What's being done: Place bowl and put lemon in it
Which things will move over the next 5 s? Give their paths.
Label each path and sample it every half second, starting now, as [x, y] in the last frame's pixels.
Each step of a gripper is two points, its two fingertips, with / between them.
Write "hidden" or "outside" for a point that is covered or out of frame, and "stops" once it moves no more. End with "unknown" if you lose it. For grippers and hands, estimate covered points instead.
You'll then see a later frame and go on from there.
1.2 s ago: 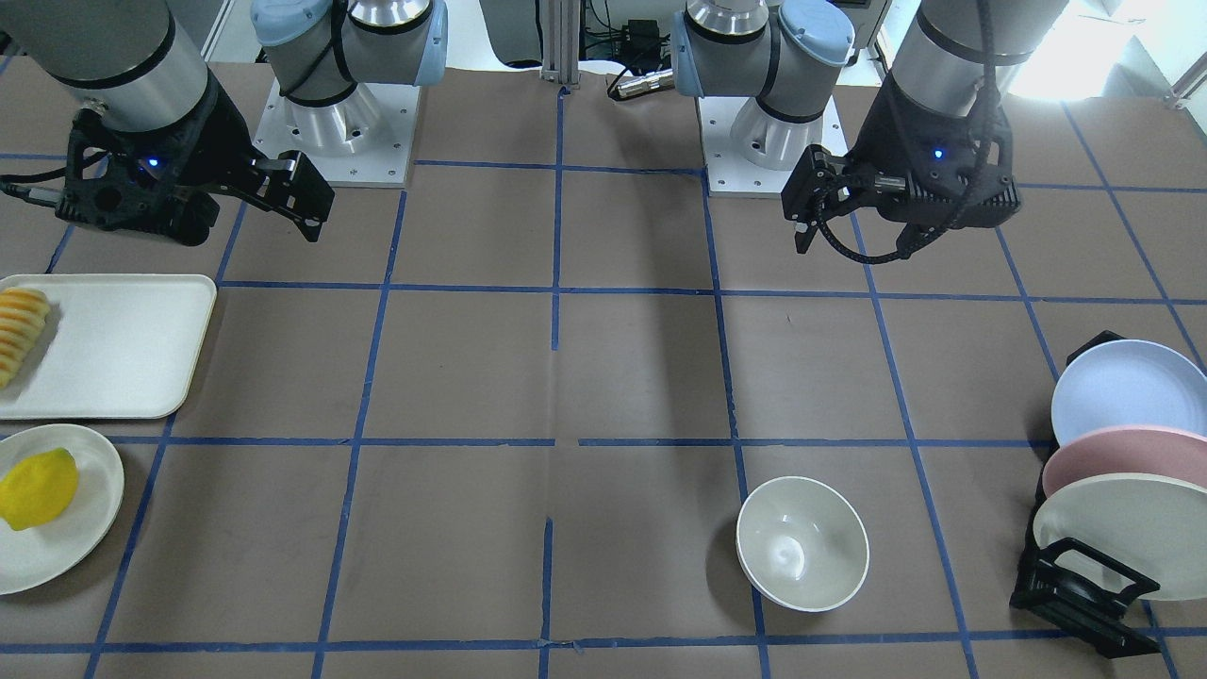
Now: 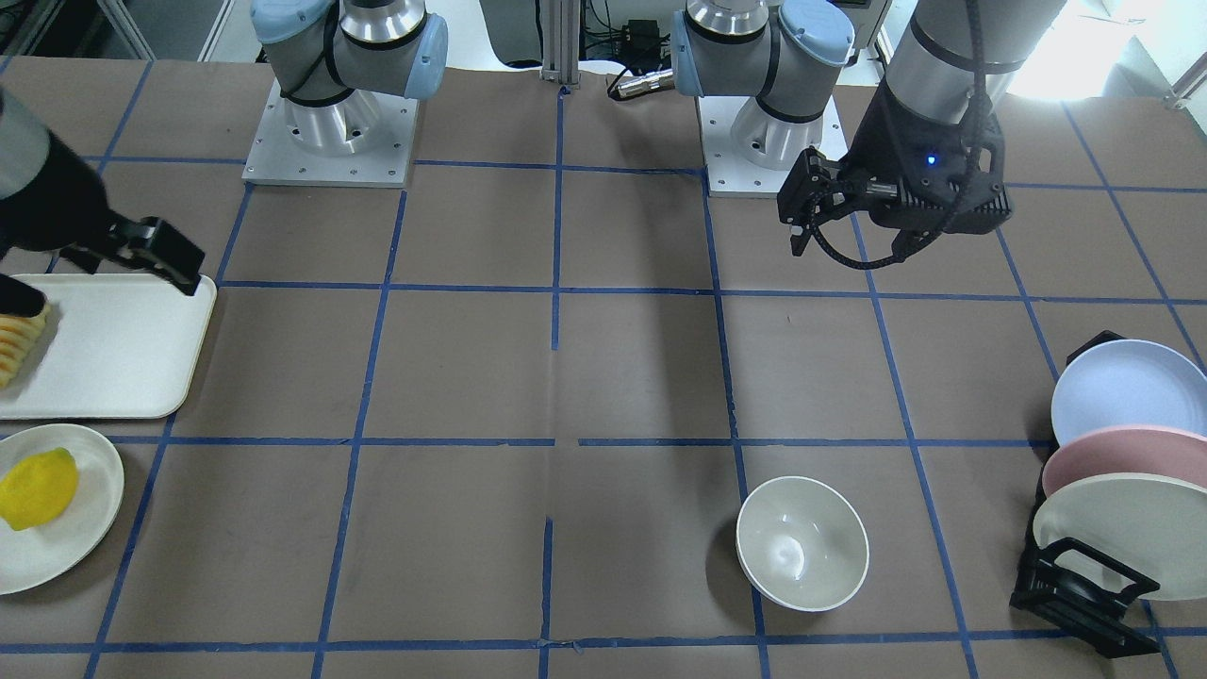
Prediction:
white bowl: [802, 543] [802, 543] [802, 543] [802, 543] [802, 543] [802, 543] [802, 543] [732, 514] [663, 484] [585, 450] [544, 432]
yellow lemon: [38, 487] [38, 487] [38, 487] [38, 487] [38, 487] [29, 449] [19, 407] [54, 389] [97, 370] [205, 355] [315, 363]
robot's left gripper: [889, 261]/[797, 256] [892, 398]/[802, 393] [913, 552]/[835, 545] [908, 577]/[835, 571] [890, 560]/[820, 554] [877, 552]/[817, 546] [852, 553]/[839, 551] [846, 542]/[846, 542] [704, 491]/[704, 491] [597, 451]/[597, 451] [603, 443]/[601, 442]
robot's right gripper: [194, 286]/[102, 266] [71, 385]/outside [40, 458]/outside [51, 502]/outside [67, 501]/[12, 494] [42, 477]/outside [47, 423]/outside [86, 404]/[29, 398] [133, 386]/[76, 382] [252, 370]/[196, 365] [344, 367]/[291, 362]

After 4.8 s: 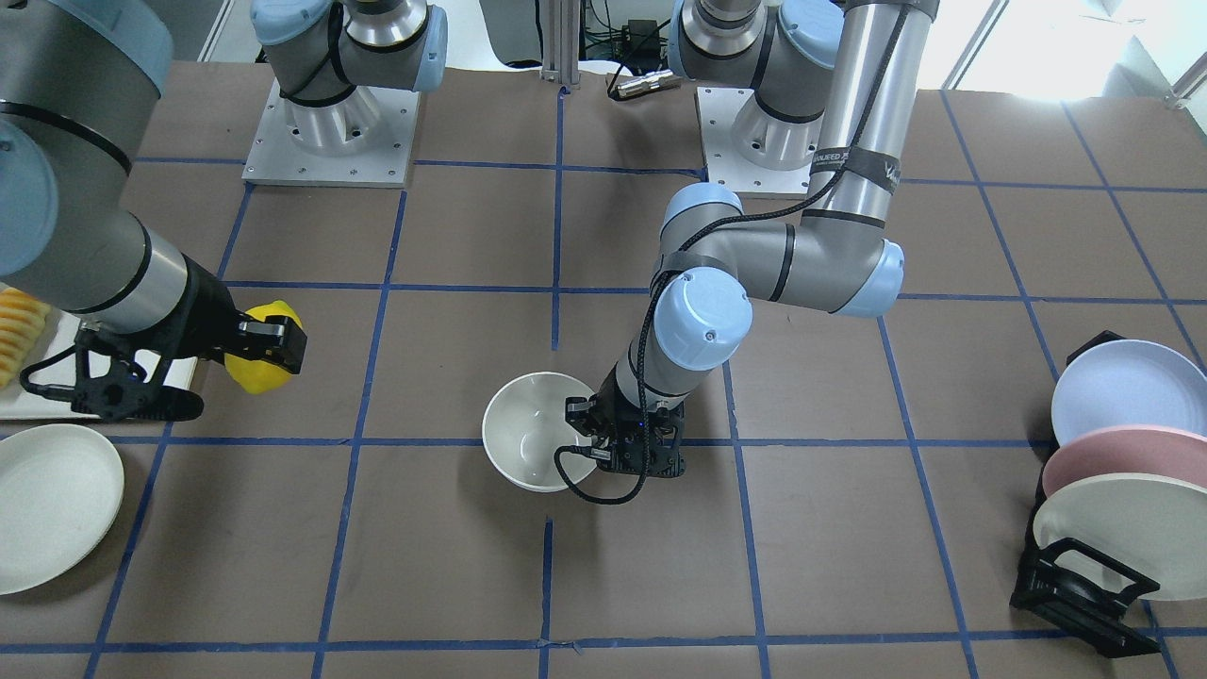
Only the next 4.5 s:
yellow lemon: [264, 347] [377, 382] [490, 418] [522, 431] [535, 439] [547, 447] stops
robot's left gripper: [597, 443]/[597, 443] [634, 444]/[595, 441] [756, 398]/[675, 392] [842, 317]/[752, 309] [858, 299]/[768, 293] [866, 292]/[776, 286] [876, 280]/[786, 274] [877, 278]/[786, 272] [877, 277]/[787, 272] [886, 274]/[794, 270]
robot's right gripper: [298, 363]/[245, 359] [412, 382]/[360, 376] [520, 419]/[471, 416] [558, 433]/[512, 432] [564, 448]/[520, 447] [573, 447]/[505, 445] [503, 403]/[422, 394] [330, 318]/[243, 301] [301, 245]/[211, 226] [304, 236]/[214, 216]

